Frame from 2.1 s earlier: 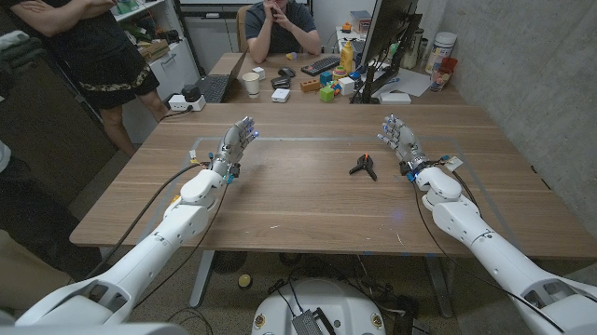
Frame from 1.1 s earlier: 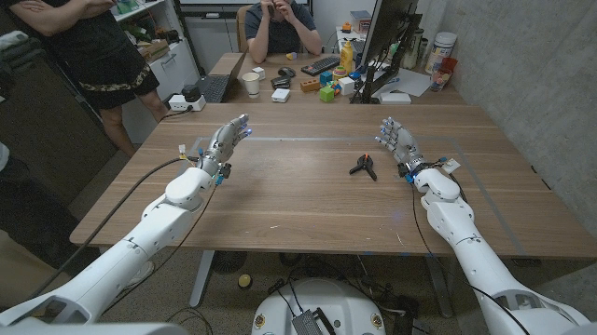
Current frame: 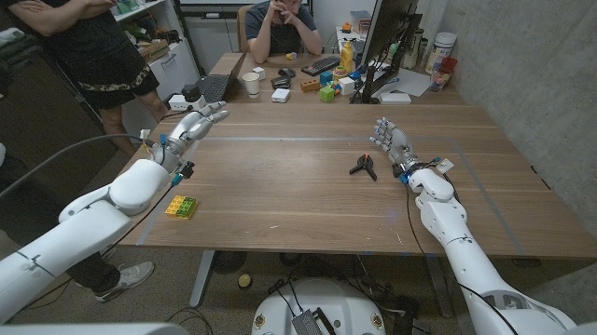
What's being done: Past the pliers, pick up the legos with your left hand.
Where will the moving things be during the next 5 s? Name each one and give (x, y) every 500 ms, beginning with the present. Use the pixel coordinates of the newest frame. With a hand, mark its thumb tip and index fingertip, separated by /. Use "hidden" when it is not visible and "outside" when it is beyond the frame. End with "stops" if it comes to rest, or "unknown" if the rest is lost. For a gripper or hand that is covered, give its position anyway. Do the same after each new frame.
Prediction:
left robot hand: (228, 114)/(225, 103) (230, 119)/(226, 103) (231, 126)/(229, 105) (225, 139)/(220, 114) (212, 153)/(206, 126) (200, 164)/(195, 138) (193, 171)/(188, 146) (188, 178)/(184, 153) (182, 184)/(176, 159) (187, 186)/(183, 159) (197, 192)/(193, 167)
right robot hand: (370, 139)/(379, 121) (367, 138)/(375, 121) (363, 138)/(370, 120) (359, 137)/(367, 120) (359, 137)/(367, 119) (359, 137)/(367, 119) (359, 136)/(367, 118) (359, 134)/(367, 116) (359, 133)/(367, 115) stops

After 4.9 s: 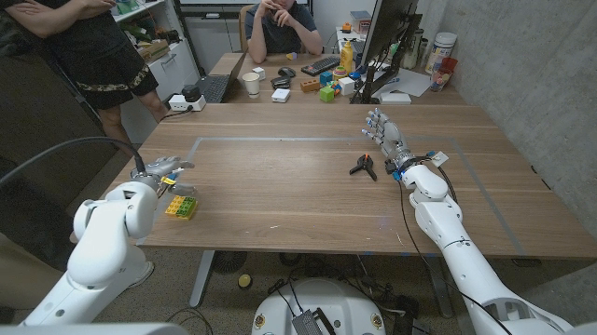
left robot hand: (197, 192)/(193, 166) (196, 197)/(193, 173) (195, 201)/(190, 178) (195, 205)/(192, 182) (197, 211)/(195, 188) (200, 215)/(197, 194) (201, 216)/(200, 196) (190, 215)/(200, 197) (186, 216)/(198, 199) (183, 211)/(195, 196) (181, 201)/(190, 188)

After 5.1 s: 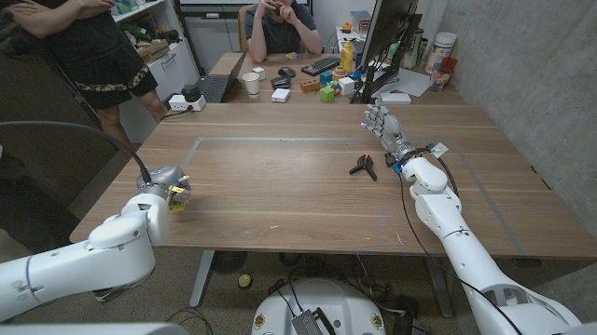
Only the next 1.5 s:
yellow and green lego block: (177, 196) (169, 185) (161, 178) hidden
left robot hand: (180, 199)/(189, 186) (172, 188)/(183, 176) (163, 178)/(175, 166) (153, 168)/(165, 151)

